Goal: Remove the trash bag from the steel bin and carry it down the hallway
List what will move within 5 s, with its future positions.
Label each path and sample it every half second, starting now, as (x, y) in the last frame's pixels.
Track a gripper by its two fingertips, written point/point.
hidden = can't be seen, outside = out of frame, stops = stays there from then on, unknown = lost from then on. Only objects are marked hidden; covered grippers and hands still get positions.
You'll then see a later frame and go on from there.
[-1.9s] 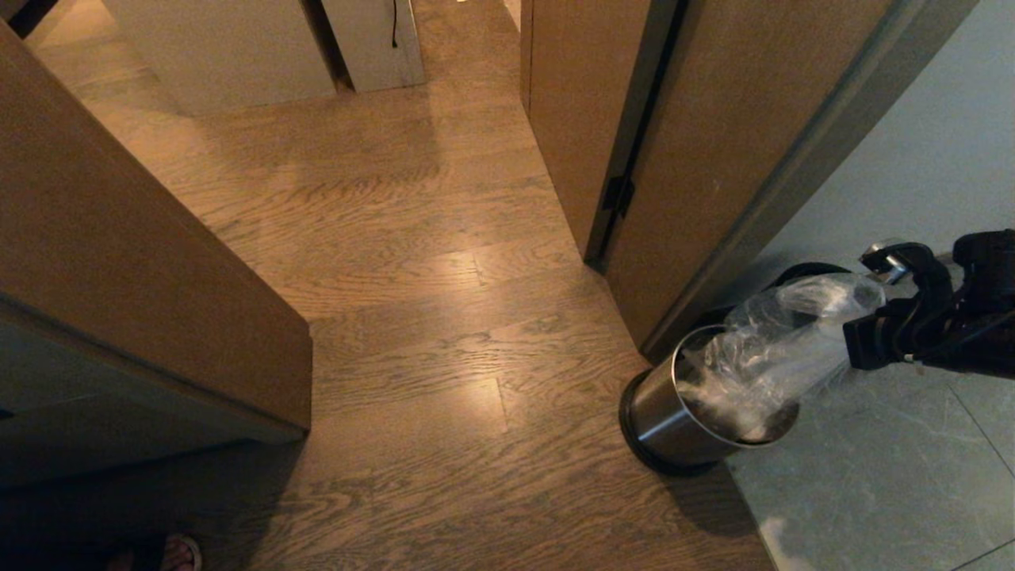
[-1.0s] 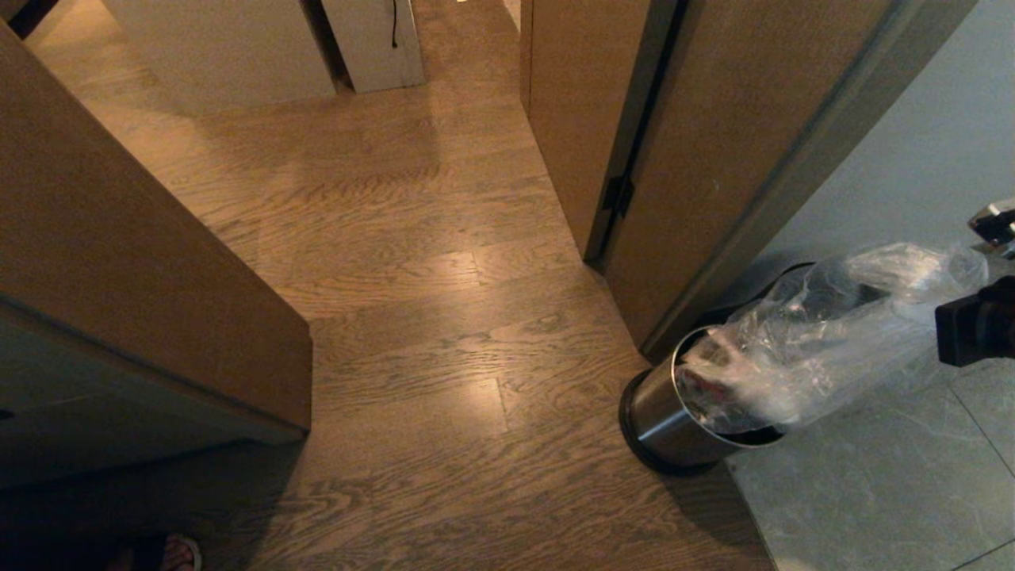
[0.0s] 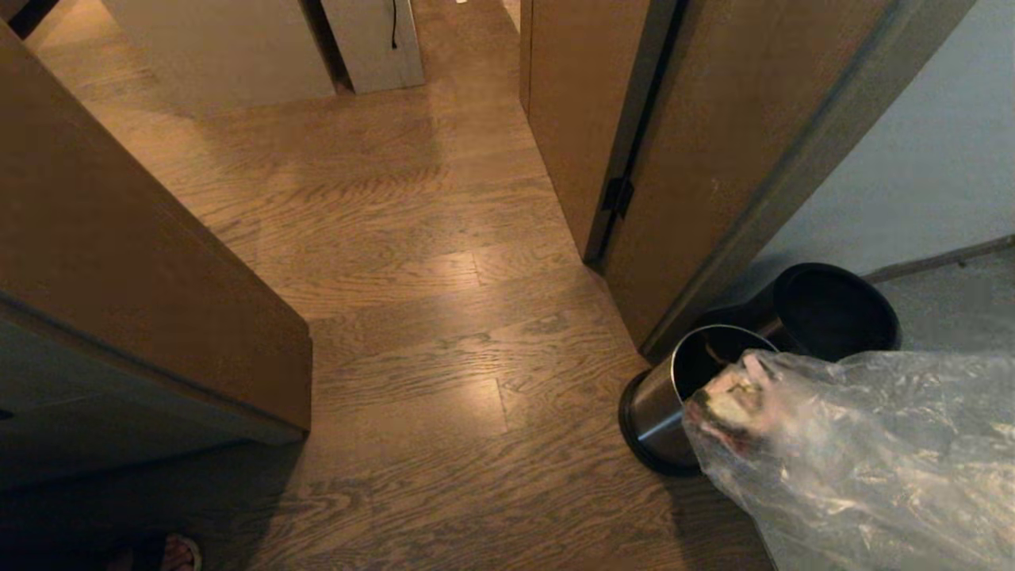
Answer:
clear plastic trash bag: (872, 462) (872, 477) (872, 482) (872, 484) (873, 488) (879, 503) (895, 519) (912, 536) (924, 542) (935, 546) (933, 545)
robot's right gripper: (1003, 526)/(1006, 526) outside outside stops

